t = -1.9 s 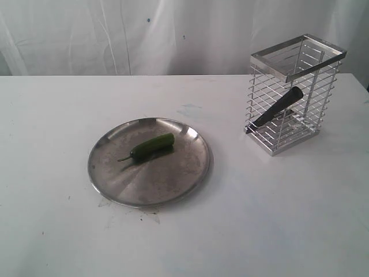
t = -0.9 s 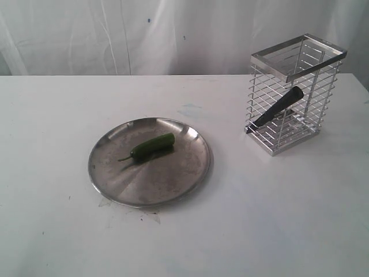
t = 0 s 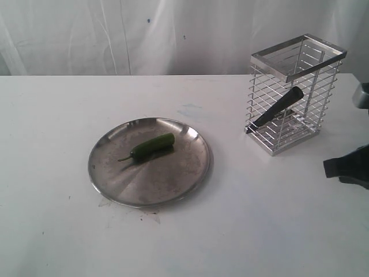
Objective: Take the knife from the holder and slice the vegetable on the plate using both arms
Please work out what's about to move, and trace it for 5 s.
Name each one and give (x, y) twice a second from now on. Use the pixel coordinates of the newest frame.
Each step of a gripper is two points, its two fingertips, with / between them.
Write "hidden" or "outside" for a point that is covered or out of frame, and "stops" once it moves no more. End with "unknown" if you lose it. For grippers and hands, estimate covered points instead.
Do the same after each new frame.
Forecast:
black knife: (275, 110) (275, 110) (275, 110) (275, 110) (275, 110) (277, 105) (286, 85) (275, 74) (226, 88) (209, 111) (200, 136)
robot's right gripper: (337, 179)/(337, 179) (304, 119)/(325, 117) (277, 98)/(305, 96) (261, 109)/(287, 104) (270, 104)/(280, 102) (275, 92)/(284, 90) (285, 74)/(296, 72) (300, 55)/(312, 55) (250, 62)/(256, 69) (226, 128)/(232, 134) (198, 134)/(202, 141)

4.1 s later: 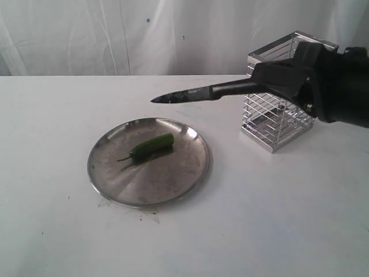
black knife: (216, 91) (207, 116) (199, 141) (190, 166) (187, 168) (186, 170) (184, 173) stops
robot's right gripper: (248, 71)/(254, 77) (218, 130)/(223, 136) (201, 137)/(205, 144) (210, 145)/(213, 151) (209, 152)/(212, 157) (210, 157)/(220, 169) (220, 148)/(233, 157) (212, 150)/(225, 152) (212, 160)/(226, 158) (212, 176)/(225, 174) (212, 189)/(224, 188)

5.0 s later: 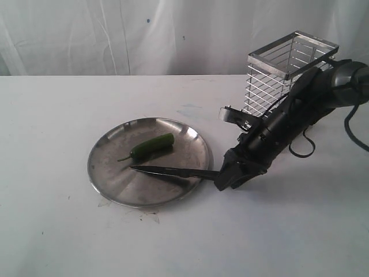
black knife: (187, 173) (190, 170) (193, 166) (202, 162) (221, 155) (239, 149) (246, 146) (247, 142) (247, 141) (232, 145) (225, 149)
green chili pepper: (151, 147) (154, 140) (157, 134) (158, 130) stops
robot's left gripper: outside outside outside outside outside outside outside outside outside outside (118, 108)/(120, 108)
robot's right gripper: (212, 189)/(224, 188) (207, 190)/(218, 190) (207, 194)/(212, 194) (205, 190)/(210, 190) (233, 204)/(241, 201) (242, 195)/(252, 196) (240, 193)/(249, 194) (239, 190)/(248, 192) (238, 189)/(247, 191) (223, 198)/(232, 198) (222, 201)/(231, 201)

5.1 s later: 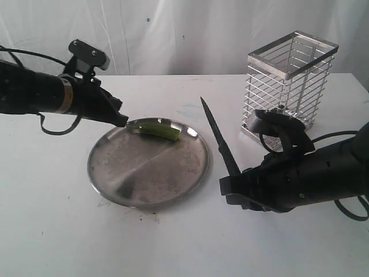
black knife: (225, 150) (227, 148) (229, 146) (229, 146) (226, 151) (223, 156) (220, 162) (217, 167) (217, 168) (205, 175) (195, 158)
green chili pepper: (157, 130) (157, 130) (157, 130) (157, 130) (157, 130) (154, 139) (150, 150) (146, 162) (147, 164) (150, 172) (150, 171)
robot's left gripper: (119, 106)/(121, 107) (93, 144)/(95, 145) (144, 127)/(143, 155) (152, 120)/(154, 138) (159, 108)/(161, 120) (157, 119)/(159, 137) (157, 123)/(159, 135) (145, 155)/(154, 162) (143, 159)/(157, 169) (141, 109)/(156, 117) (140, 118)/(141, 118)
robot's right gripper: (222, 201)/(231, 201) (223, 199)/(232, 198) (222, 199)/(232, 199) (224, 195)/(233, 196) (221, 201)/(231, 202) (220, 206)/(229, 206) (217, 213)/(227, 214) (218, 220)/(227, 221) (218, 222)/(228, 222) (208, 233)/(218, 233) (200, 205)/(211, 204)

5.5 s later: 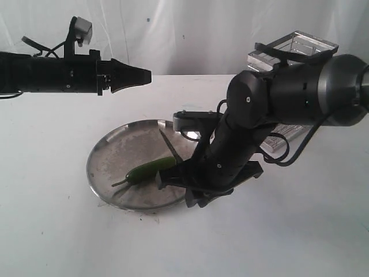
black knife: (180, 162) (180, 166) (183, 169) (181, 169) (180, 169) (179, 170) (179, 170) (178, 171) (177, 172) (177, 175) (178, 181)
robot's left gripper: (150, 78)/(151, 77) (164, 101)/(165, 101) (162, 111)/(162, 111) (169, 130)/(169, 130) (169, 131)/(169, 131) (167, 132)/(168, 132) (166, 144)/(167, 143) (169, 129)/(169, 129) (173, 144)/(174, 144) (167, 149)/(168, 149) (166, 152)/(167, 151)
robot's right gripper: (185, 207)/(196, 205) (187, 209)/(198, 207) (187, 217)/(198, 215) (183, 212)/(194, 210) (181, 214)/(191, 213) (181, 214)/(191, 213) (181, 214)/(192, 213) (182, 217)/(193, 215) (182, 217)/(193, 216) (182, 219)/(193, 218) (182, 229)/(193, 228)

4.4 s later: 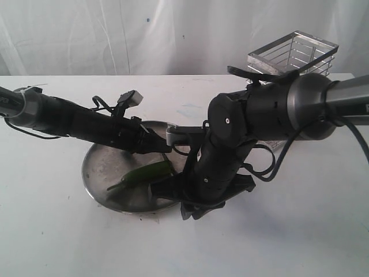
black knife: (176, 174) (178, 180) (179, 186) (180, 191) (180, 195) (181, 199) (180, 198) (180, 198) (185, 200) stops
green chili pepper: (146, 174) (147, 176) (149, 178) (149, 181) (148, 184) (147, 188) (146, 188) (146, 188) (148, 192) stops
robot's left gripper: (168, 149)/(169, 149) (167, 151)/(168, 151) (169, 156)/(170, 156) (169, 158)/(170, 158) (168, 154)/(169, 154) (169, 156)/(170, 155) (176, 149)/(177, 149) (173, 165)/(174, 165) (173, 164)/(174, 164) (172, 164)/(173, 164) (171, 167)/(172, 166)
robot's right gripper: (182, 218)/(193, 217) (182, 229)/(193, 227) (187, 238)/(198, 236) (191, 253)/(202, 250) (195, 267)/(206, 263) (190, 263)/(201, 261) (189, 262)/(200, 259) (188, 262)/(199, 259) (203, 263)/(214, 259) (203, 262)/(214, 258) (202, 259)/(213, 256)

